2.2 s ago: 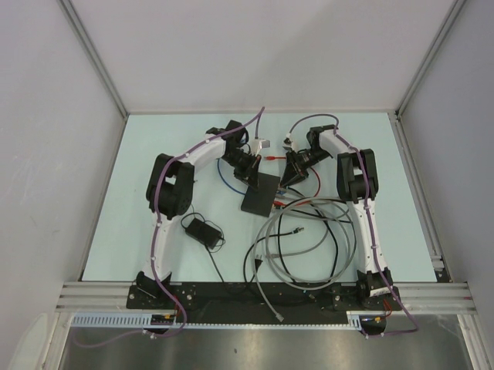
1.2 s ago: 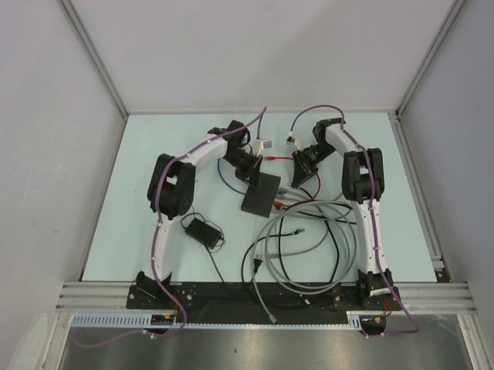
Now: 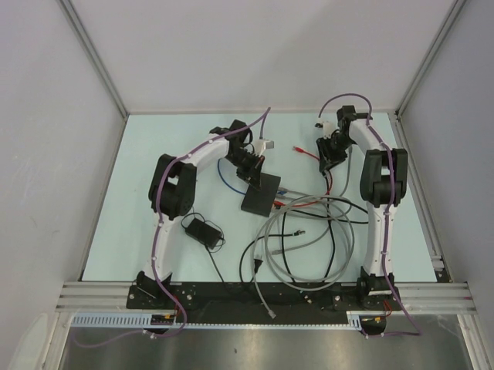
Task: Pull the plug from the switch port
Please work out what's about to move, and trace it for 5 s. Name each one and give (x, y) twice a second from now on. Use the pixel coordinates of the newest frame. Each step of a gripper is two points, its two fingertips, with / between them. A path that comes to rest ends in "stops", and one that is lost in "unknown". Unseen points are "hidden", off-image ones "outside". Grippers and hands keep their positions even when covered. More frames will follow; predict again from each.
robot's left gripper: (260, 190)/(260, 190) (255, 181)/(257, 182) (257, 191)/(257, 191) (253, 205)/(253, 205) (254, 207)/(254, 207) stops
robot's right gripper: (321, 171)/(327, 169) (304, 161)/(311, 160) (280, 178)/(283, 178) (281, 182)/(284, 182) (279, 188)/(282, 189) (278, 189)/(281, 190) (278, 189)/(281, 190) (279, 189)/(280, 190) (280, 189)/(281, 189) (283, 189)/(284, 189) (292, 186)/(293, 186)

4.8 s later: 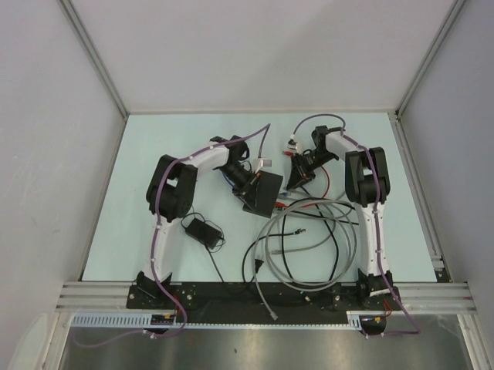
grey ethernet cable: (315, 222) (316, 217) (319, 206) (324, 194) stops
robot's left gripper: (256, 210)/(256, 210) (256, 211)/(256, 211) (256, 211)/(256, 211) (256, 211)/(256, 211) (256, 211)/(256, 211) (255, 212)/(255, 212) (255, 212)/(255, 212) (255, 212)/(255, 212) (253, 216)/(253, 216) (253, 217)/(253, 217) (255, 197)/(255, 197)
robot's right gripper: (288, 189)/(289, 189) (296, 178)/(297, 178) (324, 147)/(325, 146) (330, 136)/(333, 134) (303, 156)/(310, 154) (280, 193)/(283, 193) (281, 197)/(284, 197) stops

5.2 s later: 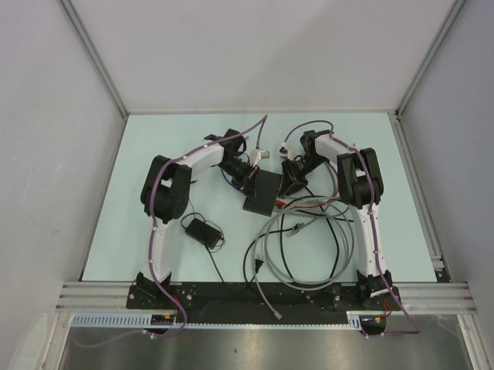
black network switch: (263, 193) (262, 192) (263, 191) (265, 190) (267, 189) (267, 189) (267, 189) (267, 189) (269, 188) stops
robot's left gripper: (256, 200)/(256, 200) (256, 201)/(256, 201) (257, 203)/(257, 203) (258, 203)/(258, 203) (258, 203)/(258, 203) (258, 204)/(258, 204) (258, 204)/(258, 204) (258, 204)/(258, 204) (258, 205)/(258, 205) (255, 215)/(255, 215) (257, 206)/(257, 206)
robot's right gripper: (281, 196)/(283, 197) (281, 194)/(283, 195) (281, 192)/(283, 192) (283, 191)/(284, 190) (295, 192)/(296, 193) (298, 185)/(301, 185) (303, 163)/(309, 162) (285, 195)/(289, 196) (286, 197)/(289, 198) (280, 196)/(284, 198) (282, 192)/(286, 195)

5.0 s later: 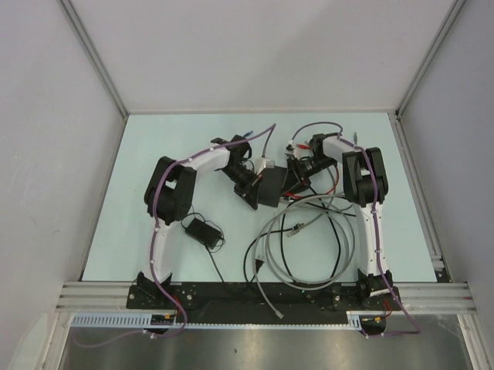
red ethernet cable: (316, 173) (316, 172) (316, 172) (316, 172) (316, 172) (314, 172) (315, 172) (320, 171) (335, 162) (348, 153) (345, 160)
robot's left gripper: (257, 208)/(257, 208) (261, 200)/(261, 200) (260, 207)/(260, 207) (260, 207)/(260, 207) (262, 193)/(262, 193) (261, 192)/(261, 192) (262, 192)/(262, 192) (261, 194)/(261, 194) (260, 195)/(260, 195) (260, 194)/(260, 194) (252, 183)/(252, 183)
robot's right gripper: (282, 193)/(286, 196) (284, 191)/(288, 194) (284, 192)/(287, 194) (285, 193)/(286, 194) (283, 193)/(285, 194) (283, 194)/(284, 195) (284, 194)/(285, 194) (293, 198)/(294, 198) (310, 178)/(311, 178) (318, 165)/(323, 163) (307, 161)/(312, 160)

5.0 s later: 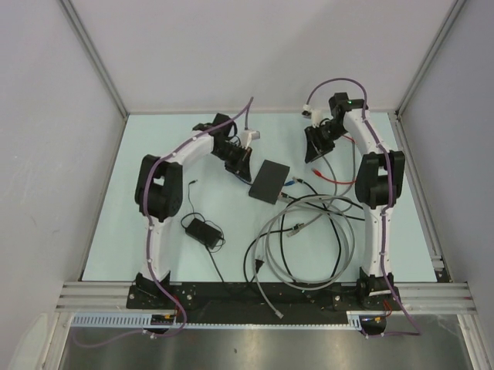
robot's left gripper: (250, 180)/(250, 181) (244, 175)/(244, 175) (250, 186)/(250, 186) (251, 189)/(251, 189) (252, 192)/(252, 192) stops
robot's right gripper: (306, 162)/(309, 161) (283, 189)/(284, 189) (281, 190)/(283, 189) (287, 179)/(291, 177) (281, 185)/(284, 183) (281, 192)/(284, 191) (279, 194)/(282, 193) stops

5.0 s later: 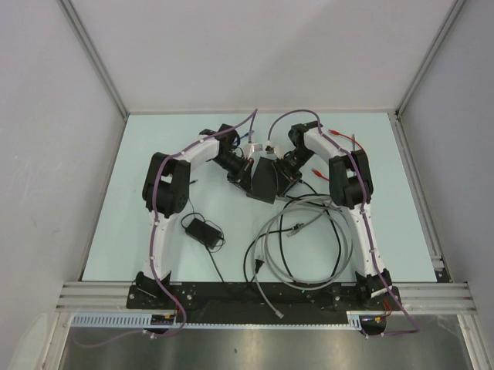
black network switch: (265, 180) (269, 181) (274, 180) stops
black ethernet cable: (317, 214) (319, 215) (321, 215) (322, 215) (322, 215) (322, 215) (322, 215) (322, 215) (324, 217) (327, 210) (331, 201)
robot's left gripper: (252, 194)/(252, 194) (252, 194)/(252, 194) (249, 198)/(249, 198) (249, 196)/(249, 196) (266, 182)/(266, 182) (268, 196)/(268, 196) (266, 198)/(266, 198) (266, 199)/(266, 199) (266, 199)/(266, 199) (263, 188)/(263, 188) (263, 182)/(263, 182)
robot's right gripper: (280, 196)/(281, 196) (283, 197)/(284, 196) (292, 195)/(294, 194) (289, 191)/(295, 190) (293, 186)/(296, 187) (288, 188)/(291, 189) (288, 192)/(289, 193) (291, 195)/(291, 195) (295, 198)/(295, 198) (310, 163)/(310, 163) (332, 139)/(335, 138)

